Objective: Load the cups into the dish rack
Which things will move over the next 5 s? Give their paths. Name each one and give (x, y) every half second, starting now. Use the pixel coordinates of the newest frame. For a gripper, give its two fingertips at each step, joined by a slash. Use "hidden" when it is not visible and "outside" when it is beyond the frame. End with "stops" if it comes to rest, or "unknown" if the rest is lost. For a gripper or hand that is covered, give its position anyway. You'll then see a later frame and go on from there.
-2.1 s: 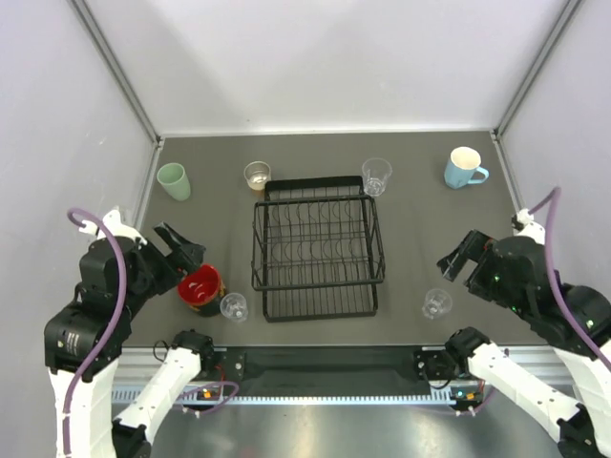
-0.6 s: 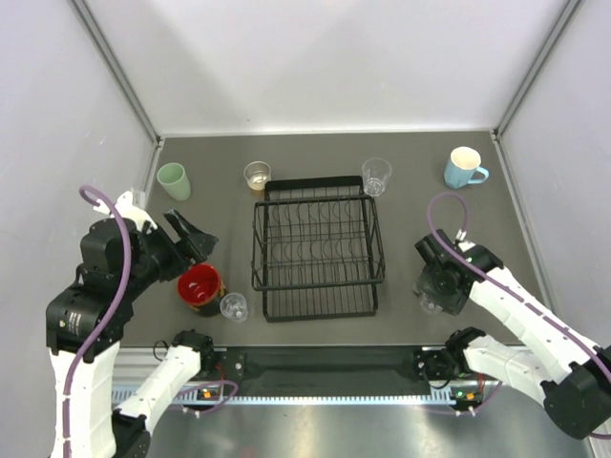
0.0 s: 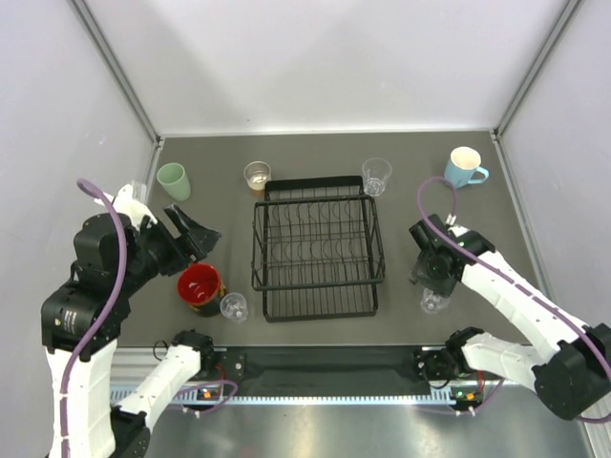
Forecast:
clear drinking glass: (434, 300) (439, 300) (435, 212) (398, 156) (367, 159) (360, 166) (355, 168) (356, 169) (334, 185) (299, 210) (287, 232)
robot's left gripper: (196, 245)/(220, 233) (216, 230)/(234, 222) (240, 198)/(255, 192) (259, 171)/(264, 160) (303, 159)/(309, 149) (328, 157)/(333, 149) (348, 161)/(353, 155) (349, 163)/(352, 160) (324, 171)/(335, 167) (280, 202)/(298, 198) (273, 225)/(292, 222)
robot's right gripper: (418, 283)/(434, 291) (431, 291)/(431, 291) (437, 203)/(437, 203) (398, 150)/(398, 150) (386, 158)/(386, 158) (376, 168)/(376, 168) (371, 168)/(371, 168) (374, 168)/(374, 168) (373, 173)/(380, 174) (377, 199)/(396, 206) (379, 202)/(399, 211)

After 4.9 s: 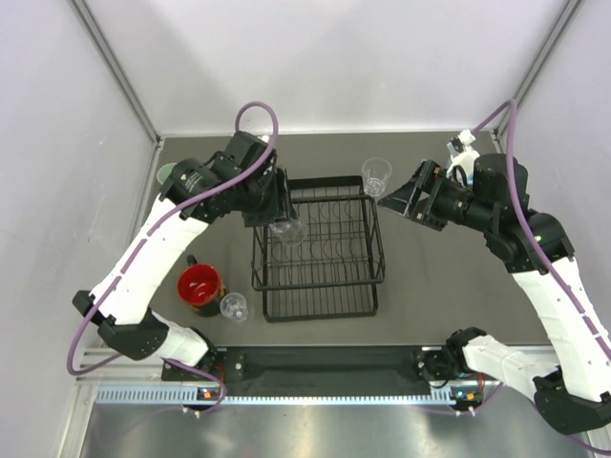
clear drinking glass: (287, 231) (282, 239) (281, 244) (279, 246) stops
robot's left gripper: (275, 222)/(294, 219) (269, 232)/(289, 230) (269, 236)/(288, 235) (267, 236)/(297, 233) (241, 200)/(278, 194) (191, 200)/(209, 189) (203, 261)/(223, 237) (213, 291)/(228, 261) (231, 289)/(234, 280) (232, 303)/(236, 289) (230, 305)/(234, 293)
robot's right gripper: (379, 202)/(399, 210) (377, 203)/(397, 212) (375, 204)/(396, 213) (375, 207)/(395, 216) (376, 207)/(396, 216) (378, 211)/(398, 220) (378, 215)/(398, 224) (371, 220)/(391, 228) (369, 223)/(388, 229) (370, 231)/(389, 237) (371, 233)/(390, 237)

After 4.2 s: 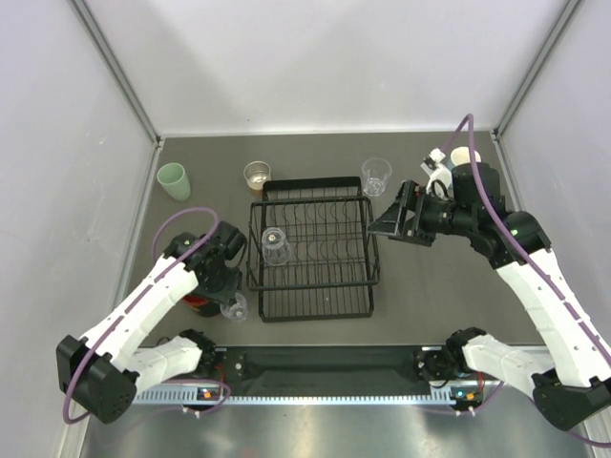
black skull mug with red interior: (202, 289) (202, 289) (202, 289) (202, 289) (202, 289) (202, 289) (202, 289) (202, 290) (205, 267) (217, 194) (255, 144)
robot's left gripper: (233, 302)/(237, 291) (231, 304)/(235, 291) (229, 308)/(232, 296) (227, 306)/(230, 295) (226, 290)/(231, 272) (194, 271)/(206, 251) (194, 280)/(209, 264) (200, 281)/(210, 269) (204, 274)/(204, 274) (193, 189)/(193, 189) (253, 103)/(253, 103)
robot's right gripper: (369, 228)/(388, 235) (370, 233)/(389, 238) (371, 233)/(391, 237) (372, 234)/(392, 238) (372, 235)/(392, 240) (372, 234)/(391, 240) (373, 231)/(392, 238) (372, 224)/(392, 231) (375, 221)/(395, 228) (376, 217)/(397, 224) (368, 154)/(384, 154)

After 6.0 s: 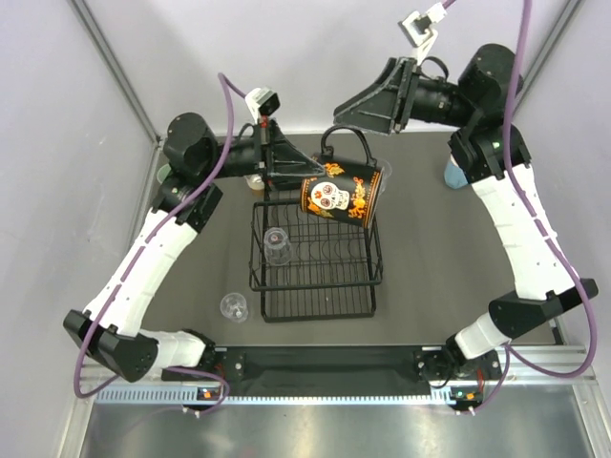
black skull mug with red interior: (342, 186) (343, 184) (344, 187) (349, 185) (364, 160) (368, 136) (364, 145) (354, 167) (340, 192) (337, 206) (336, 216)
robot's left gripper: (324, 169)/(324, 169) (328, 169)/(328, 169) (329, 168)/(329, 168) (331, 169)/(330, 161) (310, 163)/(305, 140) (293, 168)/(292, 146) (288, 170)/(288, 150) (286, 172)/(287, 151) (284, 177)/(286, 154) (281, 175)/(282, 152) (279, 176)/(280, 152)
robot's right gripper: (334, 119)/(334, 112) (324, 153)/(327, 151) (325, 152)/(326, 151) (329, 150)/(331, 149) (354, 128)/(356, 129) (369, 96)/(371, 99) (376, 130)/(379, 133) (361, 167)/(363, 171) (352, 186)/(355, 189) (348, 198)/(351, 201) (347, 209)/(350, 211)

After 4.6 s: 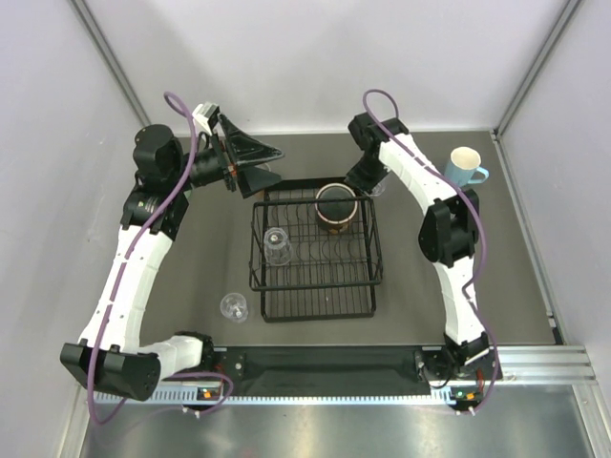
black skull mug with red interior: (337, 208) (335, 218) (334, 222) (335, 226) stops
clear drinking glass: (234, 307) (234, 307) (234, 307) (234, 307) (234, 307) (234, 307) (234, 307) (234, 307) (234, 307) (234, 307) (230, 288)
robot's left gripper: (280, 176)/(282, 152) (278, 176)/(280, 152) (277, 175)/(278, 151) (276, 176)/(276, 152) (275, 178)/(276, 154) (260, 174)/(267, 152) (193, 199)/(216, 176) (207, 290)/(227, 271) (209, 318)/(228, 299) (217, 315)/(227, 305) (222, 312)/(224, 310)
robot's right gripper: (349, 200)/(351, 202) (346, 209)/(349, 211) (346, 213)/(350, 215) (340, 211)/(353, 218) (332, 204)/(354, 217) (335, 191)/(362, 207) (364, 158)/(393, 176) (401, 188)/(435, 204) (393, 218)/(424, 231) (392, 244)/(423, 253) (392, 258)/(424, 266)

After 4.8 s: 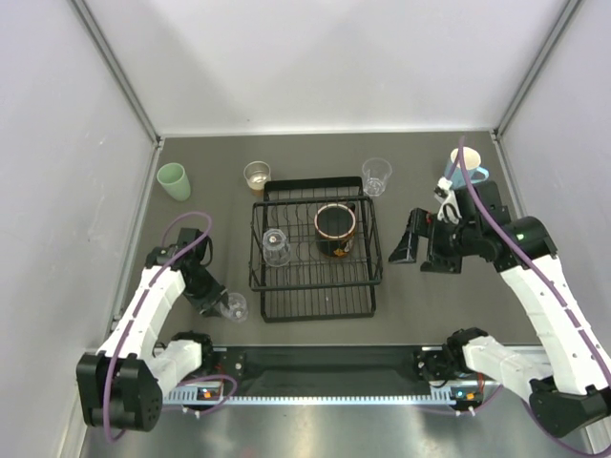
clear drinking glass: (234, 307) (225, 256) (223, 208) (266, 185) (272, 172) (287, 179) (290, 182) (290, 183) (306, 200) (321, 234) (327, 237)
robot's left gripper: (220, 314)/(226, 309) (219, 303)/(219, 303) (209, 218)/(209, 218) (255, 188)/(255, 188) (260, 181)/(260, 181) (275, 188)/(275, 188) (279, 191)/(279, 191) (279, 193)/(279, 193) (278, 214)/(278, 194) (197, 225)/(223, 202) (195, 248)/(223, 224)
robot's right gripper: (391, 259)/(421, 267) (398, 229)/(432, 235) (384, 211)/(409, 214) (356, 228)/(367, 225) (331, 199)/(336, 195) (293, 176)/(298, 175) (292, 181)/(292, 180) (290, 185)/(291, 185) (308, 200)/(316, 200) (315, 238)/(332, 235) (324, 237)/(341, 231)

